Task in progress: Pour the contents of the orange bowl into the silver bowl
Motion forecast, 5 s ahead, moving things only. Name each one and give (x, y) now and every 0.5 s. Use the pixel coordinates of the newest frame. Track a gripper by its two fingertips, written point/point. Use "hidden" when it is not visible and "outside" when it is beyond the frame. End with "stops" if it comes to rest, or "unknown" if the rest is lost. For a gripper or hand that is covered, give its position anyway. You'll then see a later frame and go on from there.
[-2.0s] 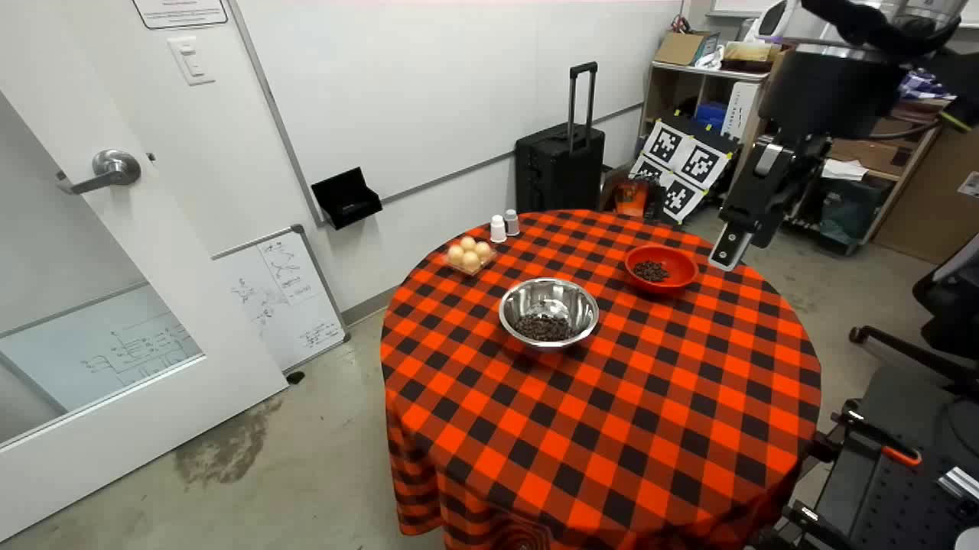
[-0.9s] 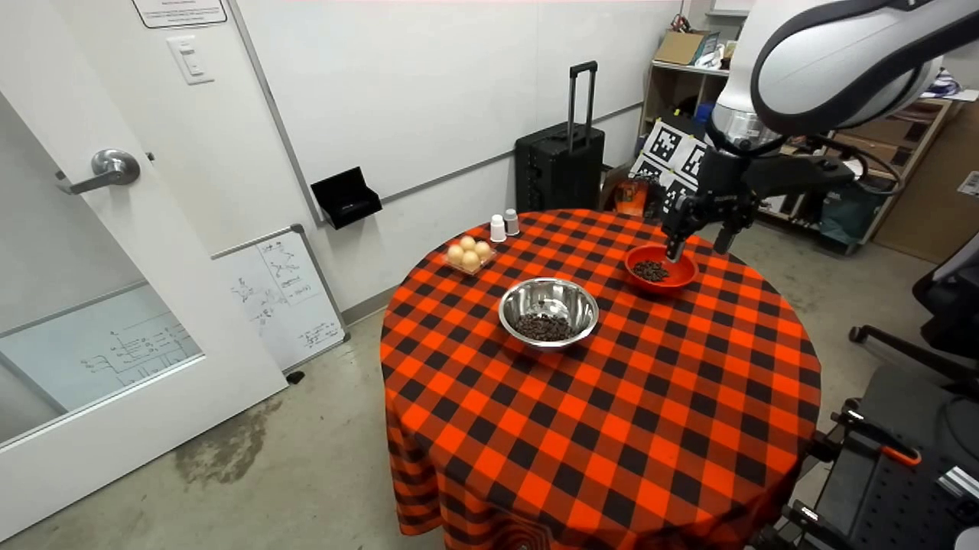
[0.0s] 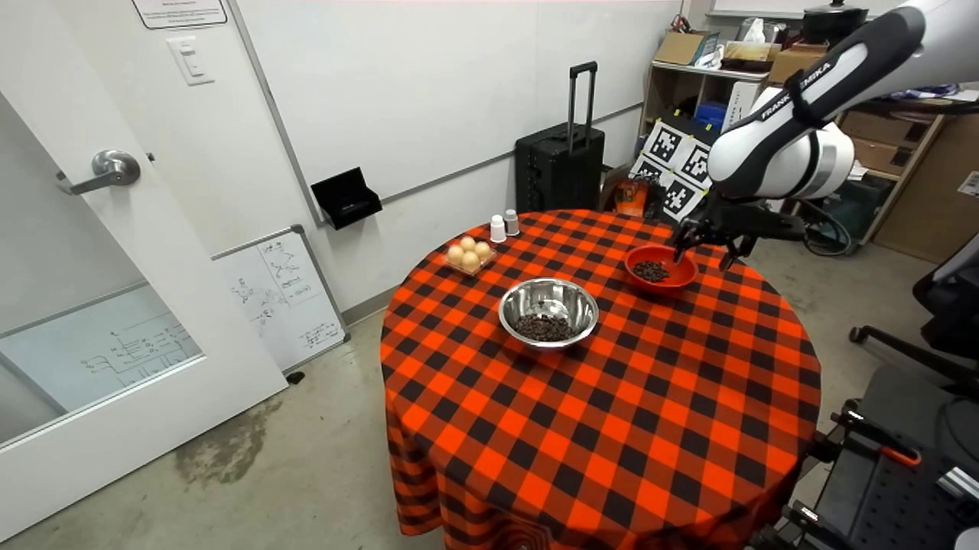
orange bowl: (661, 270) (661, 270) (661, 270) (660, 268) (659, 266) (655, 263) (642, 257) (633, 249) (618, 249) (607, 254) (588, 260)
portion of dark beans: (650, 270) (650, 270) (650, 270) (651, 269) (651, 267) (649, 265) (639, 258) (628, 252) (613, 254) (602, 262) (584, 270)
gripper: (720, 268)/(678, 264) (708, 279)/(669, 273) (701, 283)/(664, 273) (703, 280)/(669, 269) (699, 278)/(674, 270) (682, 273)/(678, 271) (671, 267)/(669, 266) (660, 255)/(658, 254) (646, 253)/(644, 253) (635, 244)/(633, 245) (606, 235)/(604, 237)

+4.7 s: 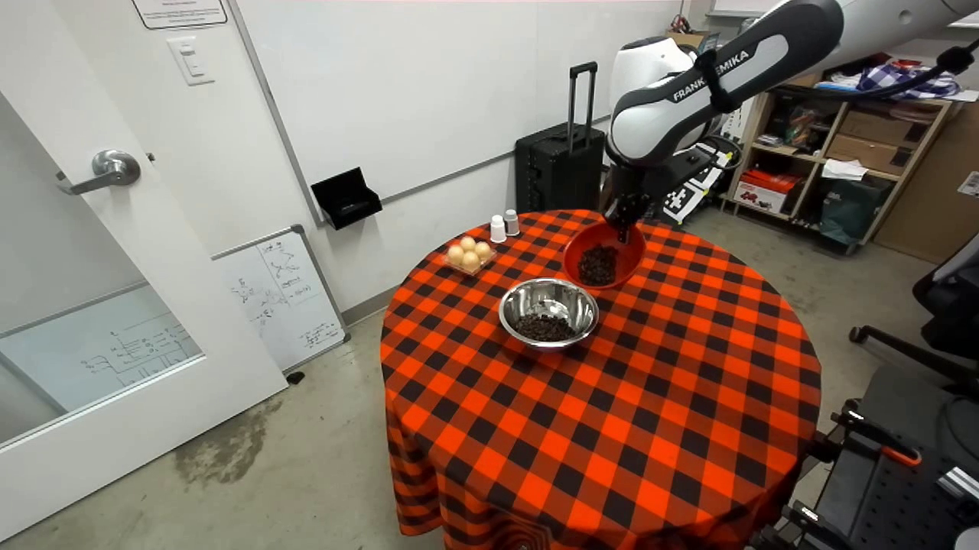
orange bowl: (603, 255) (581, 262) (560, 269) (548, 263) (554, 248) hidden hidden hidden hidden hidden hidden
portion of dark beans: (598, 264) (577, 273) (555, 281) (545, 277) (551, 272) (549, 305) (546, 322) stops
gripper: (627, 240)/(625, 241) (596, 236)/(595, 238) (578, 241)/(576, 243) (558, 231)/(557, 234) (563, 211)/(563, 213) (566, 207)/(566, 210) (564, 206)/(564, 209) (563, 205)/(563, 208) (565, 206)/(564, 209) (569, 203)/(568, 206) (586, 202)/(585, 205)

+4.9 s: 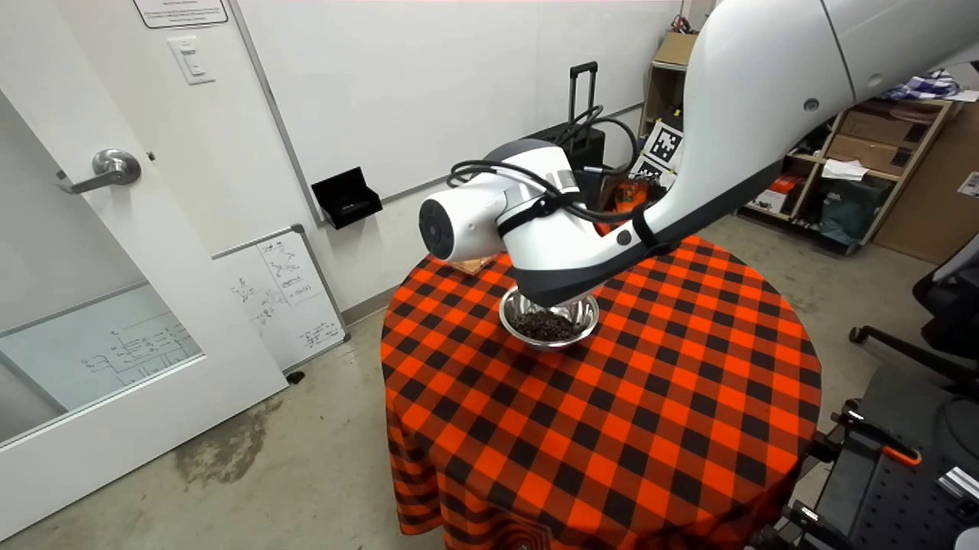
orange bowl: hidden hidden (607, 256) (626, 259) (637, 266) (634, 274) (649, 277) (664, 290) stops
gripper: (582, 202)/(581, 205) (609, 213)/(607, 216) (627, 229)/(626, 231) (659, 244)/(657, 245) (668, 265)/(666, 265) (653, 281)/(652, 280) (673, 281)/(671, 280) (689, 289)/(686, 289) (698, 283)/(680, 284) (749, 258)/(718, 262) (744, 237)/(710, 235)

